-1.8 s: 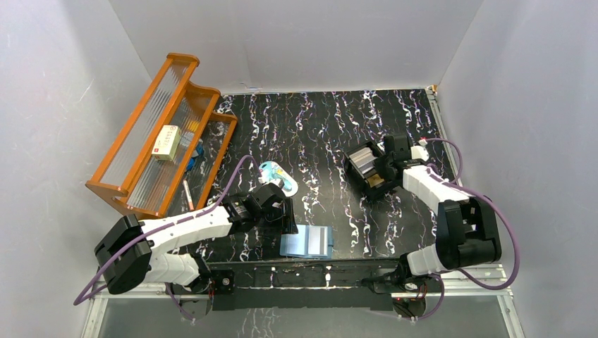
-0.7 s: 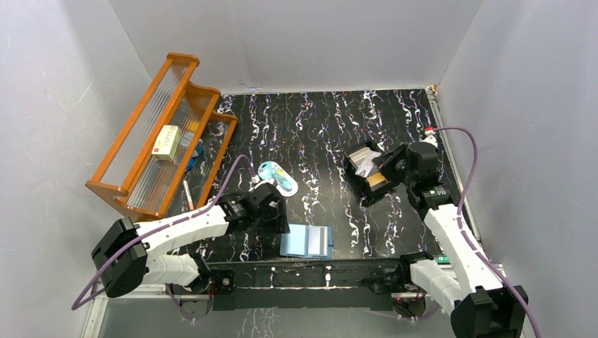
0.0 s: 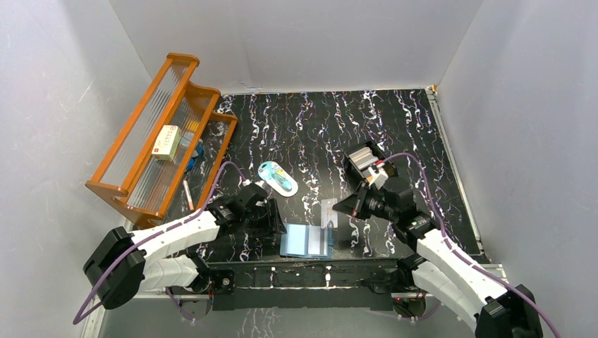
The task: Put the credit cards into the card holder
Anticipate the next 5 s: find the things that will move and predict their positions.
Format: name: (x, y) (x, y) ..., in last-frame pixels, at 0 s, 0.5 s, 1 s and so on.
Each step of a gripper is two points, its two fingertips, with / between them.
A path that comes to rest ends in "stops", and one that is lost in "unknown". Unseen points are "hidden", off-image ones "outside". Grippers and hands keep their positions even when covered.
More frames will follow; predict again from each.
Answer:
silver credit card: (329, 213) (318, 229) (316, 237) (314, 239) (312, 240) (310, 240) (307, 242) (307, 243) (305, 243) (303, 244) (299, 243)
robot's left gripper: (273, 233)/(285, 230) (277, 238)/(284, 236) (281, 237)/(282, 237) stops
robot's right gripper: (334, 206)/(334, 206) (321, 224)/(321, 224) (319, 229)/(319, 229) (317, 230)/(317, 230) (314, 232)/(314, 232) (312, 232)/(312, 232) (307, 231)/(311, 232) (310, 230)/(319, 232) (302, 234)/(311, 236) (304, 237)/(313, 239) (302, 241)/(307, 242)

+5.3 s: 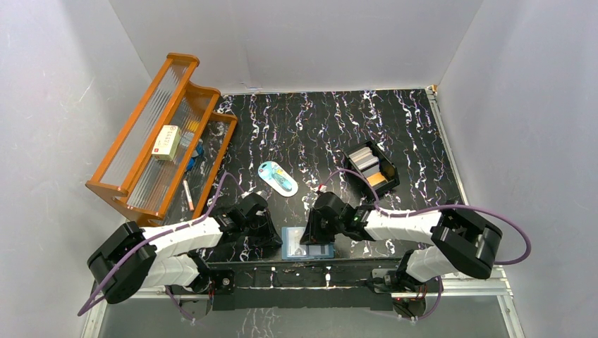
robot's left gripper: (281, 242)/(282, 241) (280, 240)/(281, 239) (278, 236)/(282, 235) (274, 230)/(284, 227) stops
robot's right gripper: (301, 241)/(305, 242) (302, 222)/(311, 223) (327, 178)/(336, 182) (367, 154)/(376, 161) (371, 157)/(378, 166) (365, 158)/(372, 168) (367, 160)/(370, 165) (369, 161)/(371, 163) (372, 164)/(373, 166) (376, 162)/(376, 162) (367, 158)/(367, 158)

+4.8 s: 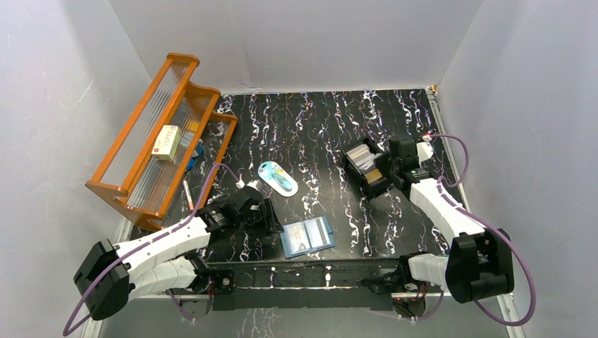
silver credit card: (366, 164) (354, 163) (335, 182) (316, 201) (298, 219) (298, 225) (297, 231) (299, 235) stops
robot's left gripper: (271, 233)/(283, 229) (279, 227)/(290, 223) (293, 207)/(301, 203) (306, 200)/(311, 199) (300, 203)/(301, 203) (297, 220)/(298, 220) (295, 225)/(296, 224) (295, 229)/(296, 229) (298, 230)/(299, 230) stops
robot's right gripper: (377, 161)/(377, 161) (360, 159)/(360, 159) (331, 184)/(331, 184) (315, 199)/(315, 199) (314, 194)/(319, 194) (323, 216)/(332, 217) (319, 228)/(325, 229) stops

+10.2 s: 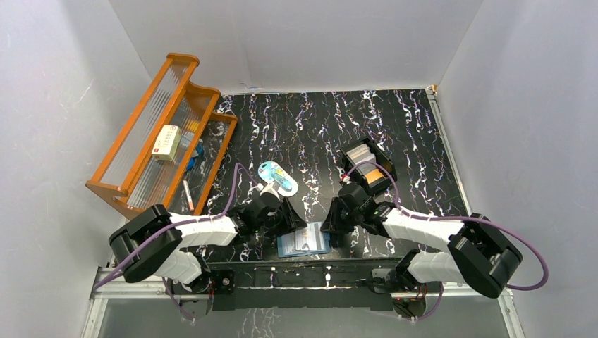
silver credit card: (293, 240) (289, 241) (285, 242) (280, 242) (276, 243) stops
silver credit card: (303, 237) (298, 238) (294, 239) (289, 240) (285, 241) (283, 241) (285, 241) (285, 241) (285, 241) (286, 241) (291, 240)
blue card holder: (303, 239) (298, 241) (294, 241) (290, 241) (286, 241) stops
robot's left gripper: (298, 227)/(305, 223) (291, 228)/(303, 224) (285, 231)/(299, 226) (280, 233)/(295, 228) (269, 229)/(287, 224) (273, 236)/(291, 230) (278, 235)/(296, 229) (285, 234)/(302, 227) (277, 237)/(295, 230) (276, 236)/(295, 230) (282, 237)/(301, 230)
robot's right gripper: (321, 228)/(325, 229) (324, 231)/(328, 231) (322, 231)/(325, 231) (318, 233)/(321, 233) (316, 233)/(319, 234) (313, 236)/(316, 236) (309, 237)/(312, 238) stops

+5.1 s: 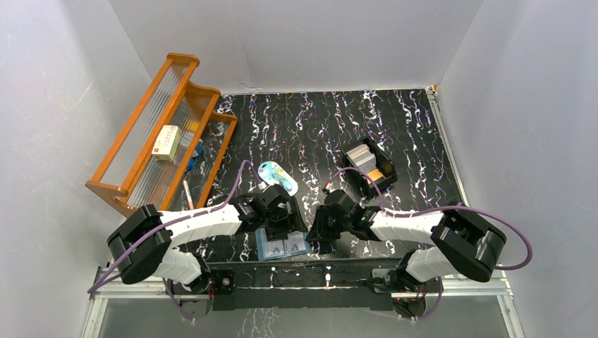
silver credit card: (273, 243) (273, 243) (274, 242) (280, 240) (290, 234) (290, 234) (290, 234) (290, 234) (296, 230) stops
silver credit card: (292, 240) (291, 240) (292, 239) (299, 236) (309, 232) stops
blue card holder: (282, 241) (282, 241) (283, 241) (289, 238) (300, 233) (300, 233) (300, 233) (301, 233) (306, 231) stops
robot's left gripper: (288, 236)/(306, 230) (285, 236)/(304, 230) (281, 237)/(302, 231) (293, 233)/(312, 228) (299, 227)/(318, 222) (271, 225)/(287, 218) (265, 236)/(277, 230) (284, 231)/(290, 227) (290, 225)/(292, 223) (291, 224)/(292, 224) (288, 217)/(289, 217)
robot's right gripper: (307, 238)/(310, 238) (309, 236)/(311, 236) (309, 237)/(312, 237) (313, 235)/(316, 235) (326, 222)/(330, 223) (317, 224)/(322, 225) (307, 223)/(310, 223) stops

